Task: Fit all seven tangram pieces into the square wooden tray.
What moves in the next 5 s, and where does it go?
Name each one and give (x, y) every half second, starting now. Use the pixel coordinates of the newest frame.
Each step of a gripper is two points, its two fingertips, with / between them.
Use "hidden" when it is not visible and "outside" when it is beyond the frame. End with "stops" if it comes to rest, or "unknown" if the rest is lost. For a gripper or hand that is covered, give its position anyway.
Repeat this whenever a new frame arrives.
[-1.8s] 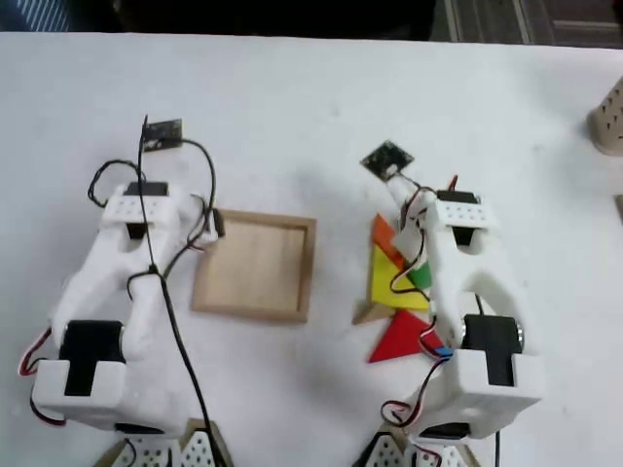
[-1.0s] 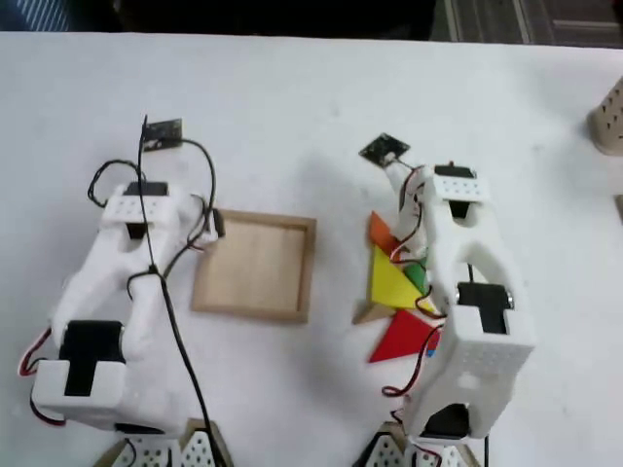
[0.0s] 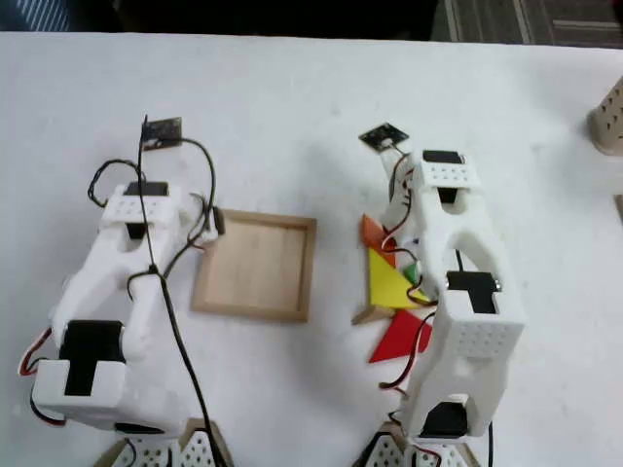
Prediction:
purple triangle piece: (417, 238) (417, 238) (417, 233) (364, 243) (325, 252) hidden hidden (274, 256) (274, 256) hidden hidden
left gripper: (187, 243)/(177, 243) (187, 243)/(177, 243) (187, 243)/(177, 243) (181, 242)/(171, 242) (168, 240)/(159, 241) (161, 240)/(151, 242) (154, 240)/(144, 242) (155, 241)/(145, 243) (191, 237)/(180, 237) (280, 249)/(269, 248) (283, 259)/(272, 258)
right gripper: (404, 240)/(422, 228) (408, 239)/(422, 228) (406, 233)/(421, 223) (353, 243)/(367, 232) (306, 257)/(321, 244) (289, 266)/(305, 249) (273, 275)/(290, 255) (306, 269)/(330, 247) (341, 254)/(369, 238) stops

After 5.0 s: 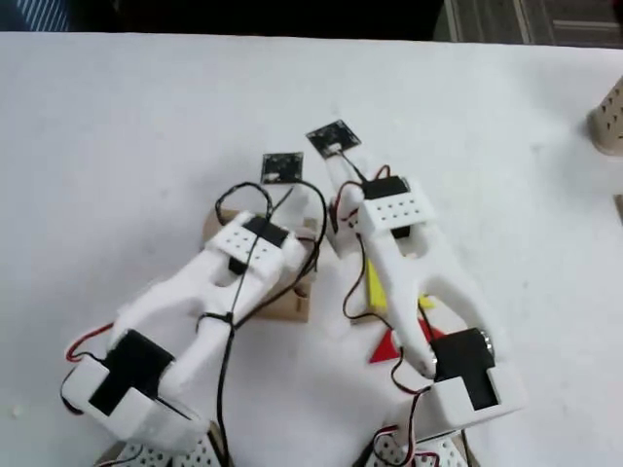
square wooden tray: (254, 265) (254, 265) (254, 265) (254, 265) (244, 265) (241, 266) (243, 263) (244, 258) (246, 254) stops
purple triangle piece: hidden hidden (273, 265) (247, 270) (223, 270) (218, 268) (223, 262) (230, 254) (237, 246) hidden hidden
left gripper: (283, 259)/(272, 258) (278, 249)/(267, 249) (278, 252)/(266, 252) (261, 263)/(251, 263) (241, 269)/(231, 268) (213, 274)/(202, 273) (205, 265)/(194, 265) (211, 247)/(201, 247) (218, 229)/(207, 230) (222, 230)/(211, 231) (225, 232)/(214, 232)

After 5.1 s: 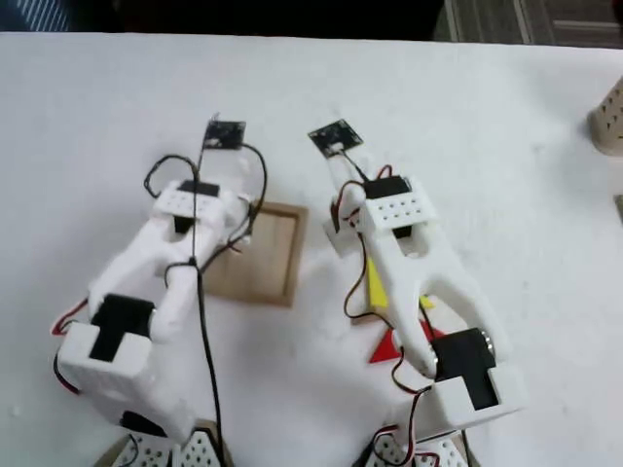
square wooden tray: (243, 250) (241, 248) (240, 247) (240, 247) (240, 247) (276, 256) (293, 264) stops
purple triangle piece: hidden hidden (221, 213) (221, 213) (221, 213) (247, 227) (265, 234) stops
orange parallelogram piece: hidden hidden hidden (376, 241) (376, 241) hidden hidden (381, 240) (382, 240) (385, 240) (390, 240)
left gripper: (226, 233)/(215, 233) (214, 227)/(204, 227) (172, 218)/(161, 219) (135, 214)/(125, 217) stops
right gripper: (345, 254)/(373, 238) (345, 254)/(373, 238) (324, 262)/(356, 249) (281, 269)/(318, 262) (275, 263)/(311, 255) (309, 256)/(344, 250) (326, 265)/(358, 256) (363, 239)/(392, 224) (364, 251)/(392, 231) (366, 250)/(394, 230) (369, 237)/(397, 220)

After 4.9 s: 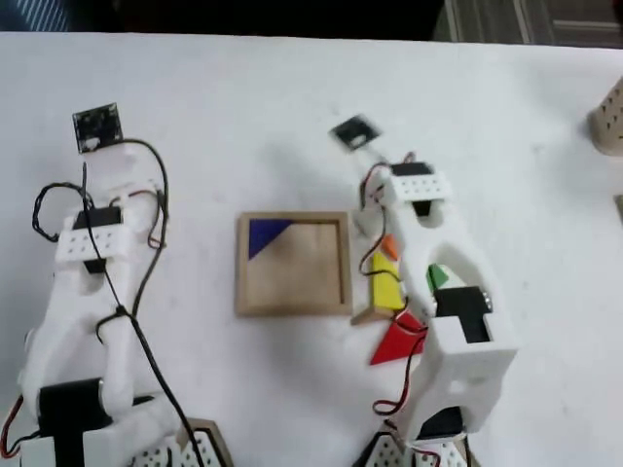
orange parallelogram piece: (389, 240) (394, 239) (399, 237) (401, 237) (393, 238) (355, 253) (315, 265) stops
left gripper: (135, 214)/(125, 217) (135, 214)/(125, 217) (135, 214)/(125, 217) (135, 214)/(125, 217) (135, 214)/(125, 217) (135, 214)/(125, 217) (135, 214)/(125, 217) (137, 217)/(127, 220) (154, 220)/(143, 222) (215, 223)/(204, 222) (309, 236)/(298, 233)
right gripper: (368, 236)/(396, 220) (375, 238)/(402, 221) (383, 239)/(408, 223) (388, 244)/(409, 227) (381, 239)/(400, 225) (343, 254)/(362, 240) (303, 273)/(322, 257) (303, 270)/(326, 251) (397, 270)/(426, 258) (443, 296)/(476, 295) (452, 310)/(484, 311)

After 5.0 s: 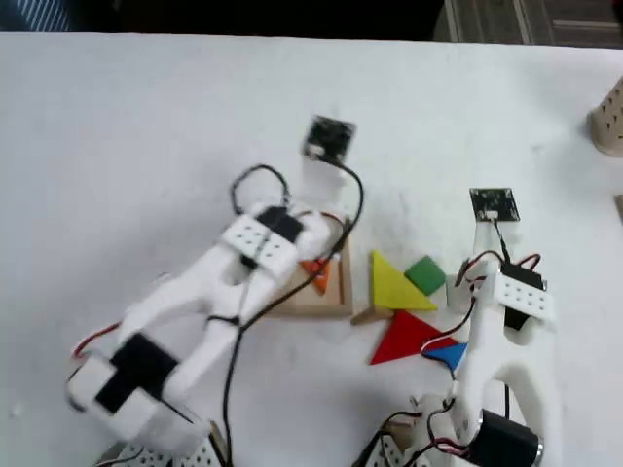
orange parallelogram piece: (312, 262) (313, 265) (311, 274) (311, 275) (309, 279) (300, 288) (299, 286) (301, 284) (304, 278) (302, 277) hidden
left gripper: (309, 236)/(298, 233) (312, 252)/(302, 249) (313, 264)/(303, 260) (313, 265)/(303, 261) (317, 272)/(307, 269) (300, 268)/(289, 264) (286, 262)/(277, 257) (279, 286)/(270, 281) (280, 274)/(270, 270) (279, 257)/(268, 254) (313, 286)/(304, 281)

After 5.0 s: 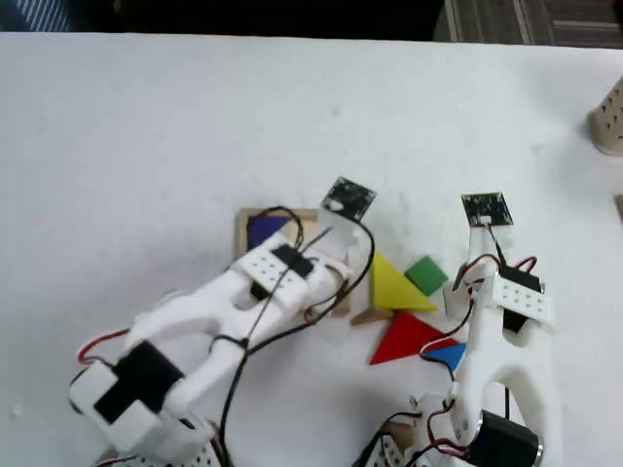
square wooden tray: (291, 261) (291, 261) (291, 261) (291, 261) (288, 261) (277, 262) stops
purple triangle piece: (263, 231) (263, 231) hidden hidden hidden (250, 230) (250, 230) hidden hidden hidden (249, 228)
orange parallelogram piece: hidden hidden hidden hidden (254, 275) (243, 271) (240, 270) hidden hidden hidden (239, 267)
left gripper: (313, 286)/(304, 281) (311, 291)/(302, 286) (287, 284)/(276, 280) (280, 274)/(269, 270) (269, 265)/(258, 261) (243, 257)/(233, 254) (235, 263)/(225, 260) (239, 276)/(229, 272) (236, 284)/(226, 281) (196, 271)/(185, 269) (171, 262)/(160, 262)
right gripper: (450, 315)/(482, 314) (450, 315)/(482, 314) (450, 315)/(482, 314) (450, 315)/(482, 314) (450, 315)/(482, 314) (450, 315)/(482, 314) (448, 315)/(480, 313) (448, 315)/(480, 313) (446, 315)/(478, 313) (438, 315)/(470, 309) (425, 318)/(453, 306)

